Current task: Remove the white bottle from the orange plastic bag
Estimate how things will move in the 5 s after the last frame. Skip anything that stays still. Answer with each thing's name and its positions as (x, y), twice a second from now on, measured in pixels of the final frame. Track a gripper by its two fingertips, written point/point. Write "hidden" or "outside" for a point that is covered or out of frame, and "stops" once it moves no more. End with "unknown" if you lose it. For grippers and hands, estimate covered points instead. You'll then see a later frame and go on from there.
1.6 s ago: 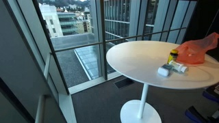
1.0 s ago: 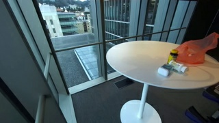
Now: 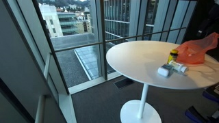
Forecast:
black robot gripper: (199, 34)/(210, 35) (196, 37)/(207, 37) (192, 40)/(203, 39) (190, 42)/(201, 41) (190, 44)/(201, 42) (192, 45)/(202, 44) (191, 48)/(202, 47) (192, 51)/(202, 50) (195, 53)/(203, 52) (196, 54)/(202, 53) (194, 55)/(200, 54)

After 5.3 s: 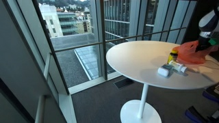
orange plastic bag: (193, 53) (192, 53) (192, 53) (192, 53) (192, 53) (191, 53) (189, 51) (185, 49) (186, 46) (187, 43) (186, 46)
slim white bottle: (195, 56) (195, 56) (195, 56) (195, 56) (195, 57) (195, 56) (192, 52) (189, 47) (190, 43) (192, 40) (196, 43)
black robot gripper: (194, 55)/(200, 54) (193, 54)/(199, 53) (192, 55)/(198, 54) (193, 55)/(198, 54) (194, 56)/(197, 55) (194, 56)/(197, 54) (191, 52)/(194, 50) (188, 47)/(190, 45) (188, 43)/(191, 41) (190, 40)/(192, 38) (192, 43)/(195, 41)

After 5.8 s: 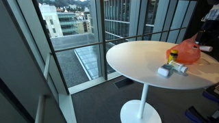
orange plastic bag: (185, 52) (186, 51) (186, 51) (186, 51) (186, 51) (185, 50) (183, 50) (179, 46) stops
slim white bottle: (202, 48) (208, 50) (210, 51) (210, 56) (210, 60) (204, 62) (199, 64) (194, 59) (192, 60) (190, 61) (189, 63)
black robot gripper: (196, 48)/(198, 45) (201, 50)/(204, 47) (209, 53)/(211, 50) (209, 58)/(211, 55) (210, 63)/(211, 59) (203, 64)/(204, 61) (195, 65)/(197, 62) (190, 60)/(193, 57) (188, 60)/(192, 57) (187, 61)/(191, 57) (185, 61)/(191, 56)

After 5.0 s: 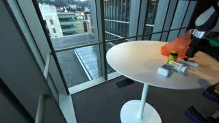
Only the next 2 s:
black robot gripper: (185, 61)/(191, 56) (192, 54)/(196, 49) (194, 46)/(198, 42) (192, 37)/(197, 34) (194, 32)/(200, 29)

